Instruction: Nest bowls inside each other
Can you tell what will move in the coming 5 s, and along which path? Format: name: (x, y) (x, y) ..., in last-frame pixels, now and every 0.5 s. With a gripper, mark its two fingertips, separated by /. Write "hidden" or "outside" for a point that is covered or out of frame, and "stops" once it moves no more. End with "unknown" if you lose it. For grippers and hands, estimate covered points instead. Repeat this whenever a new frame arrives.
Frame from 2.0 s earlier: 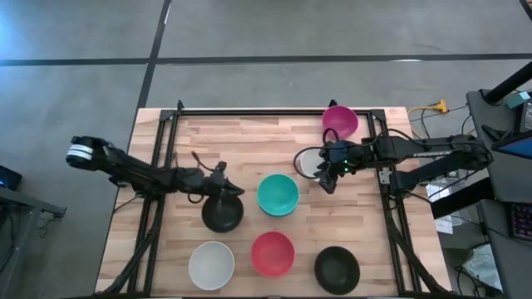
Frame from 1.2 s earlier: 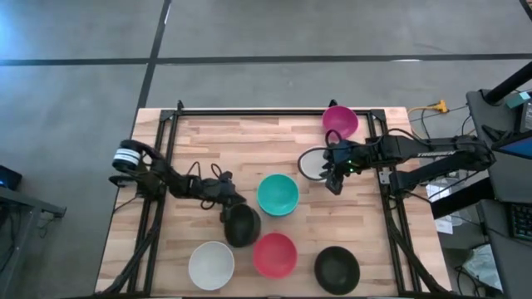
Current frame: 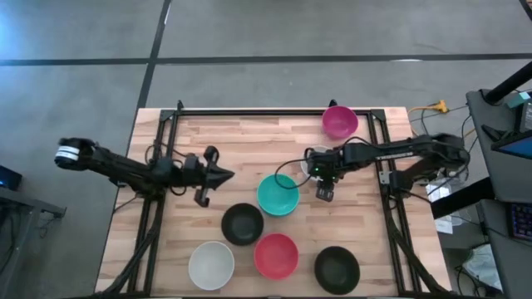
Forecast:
white bowl: (318, 164) (319, 164) (310, 157) (298, 154) (283, 179) (273, 193) (273, 193) (276, 191) (277, 192) stops
robot's right gripper: (318, 186)/(319, 179) (319, 182)/(320, 182) (316, 169)/(316, 169) (304, 177)/(304, 177) (296, 199)/(296, 199) (288, 210)/(288, 210) (287, 208)/(287, 208) (289, 207)/(289, 207) (290, 208)/(290, 208) (290, 212)/(290, 211) (291, 212)/(288, 208)

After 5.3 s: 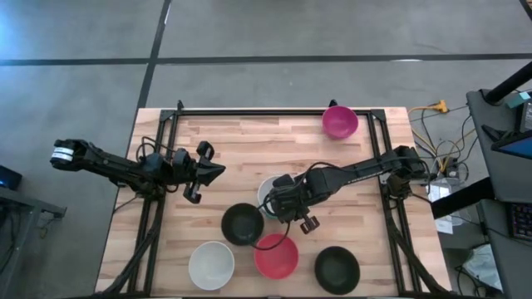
black bowl: (243, 224) (243, 224) (243, 224) (243, 224) (243, 224) (243, 224) (243, 224) (243, 224) (240, 223) (234, 217) (240, 188)
robot's left gripper: (224, 168)/(224, 168) (224, 168)/(224, 168) (218, 166)/(218, 166) (210, 162)/(210, 162) (225, 179)/(225, 179) (225, 201)/(225, 201) (232, 202)/(234, 210) (229, 204)/(234, 211) (233, 209)/(234, 210) (227, 202)/(227, 202) (233, 171)/(233, 171)
robot's right gripper: (288, 212)/(286, 209) (287, 211)/(287, 211) (288, 210)/(288, 210) (281, 209)/(281, 209) (285, 208)/(285, 208) (300, 198)/(300, 198) (321, 184)/(321, 184) (333, 178)/(333, 178) (334, 181)/(334, 181) (333, 184)/(333, 184) (331, 184)/(331, 184)

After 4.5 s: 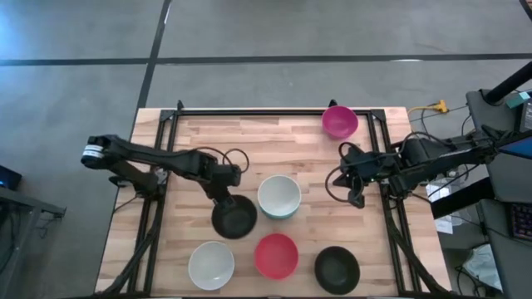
black bowl: (234, 217) (240, 188) (276, 189) (286, 192) (282, 192) stops
robot's left gripper: (227, 202)/(227, 202) (233, 171)/(233, 171) (267, 173)/(267, 173) (275, 176)/(275, 176) (271, 176)/(271, 176) (271, 179)/(271, 179) (270, 178)/(272, 181) (271, 172)/(276, 180) (257, 169)/(261, 177) (234, 131)/(241, 141) (215, 127)/(220, 137)
robot's right gripper: (333, 184)/(333, 184) (331, 184)/(331, 184) (338, 185)/(338, 185) (347, 182)/(347, 182) (349, 181)/(349, 181) (349, 181)/(349, 181) (349, 181)/(349, 181) (348, 181)/(348, 181) (348, 181)/(348, 181) (332, 153)/(332, 153) (325, 130)/(325, 130)

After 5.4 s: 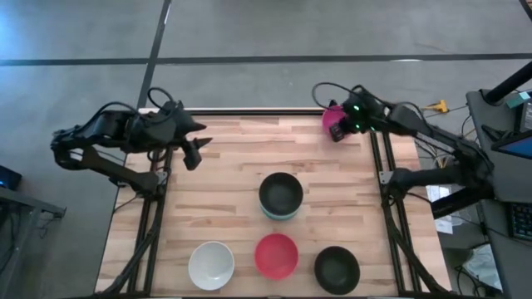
magenta bowl: (340, 122) (340, 122) (340, 122) (340, 123) (340, 125) (343, 123) (347, 106) (331, 104) (308, 130) (289, 163) (283, 185)
robot's right gripper: (336, 124)/(336, 124) (328, 126)/(328, 126) (325, 125)/(329, 121) (326, 134)/(331, 130) (328, 140)/(331, 138) (330, 137)/(330, 137) (335, 114)/(335, 114) (329, 114)/(329, 114) (309, 178)/(309, 178) (299, 193)/(299, 192) (302, 201)/(302, 201)

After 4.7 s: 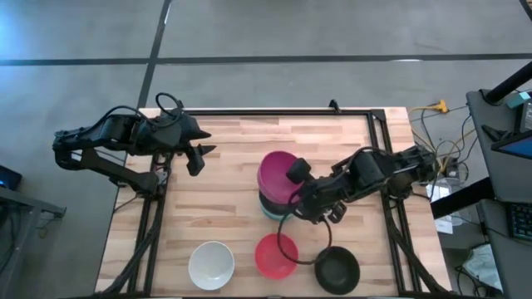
magenta bowl: (282, 177) (284, 190) (283, 194) stops
robot's right gripper: (300, 194)/(300, 194) (304, 205)/(304, 205) (301, 208)/(301, 208) (299, 205)/(299, 205) (300, 206)/(300, 206) (299, 204)/(299, 204) (300, 205)/(296, 201) (295, 206)/(291, 202) (297, 208)/(297, 208) (296, 208)/(296, 208) (318, 212)/(318, 211)

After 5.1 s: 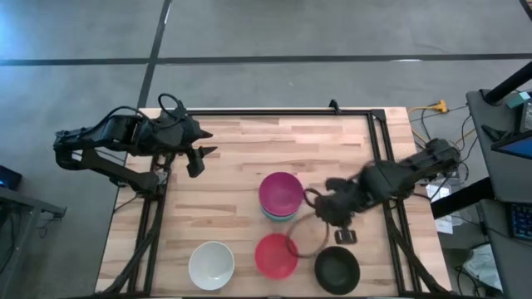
black bowl: (337, 270) (337, 270) (337, 270) (337, 270) (340, 273) (319, 246) (298, 219) (278, 194) stops
robot's right gripper: (328, 222)/(328, 219) (337, 242)/(337, 236) (332, 248)/(332, 241) (331, 254)/(330, 248) (336, 254)/(336, 254) (352, 238)/(352, 238) (311, 209)/(311, 209) (285, 176)/(285, 176) (282, 181)/(282, 181) (283, 172)/(283, 172) (286, 175)/(286, 175)

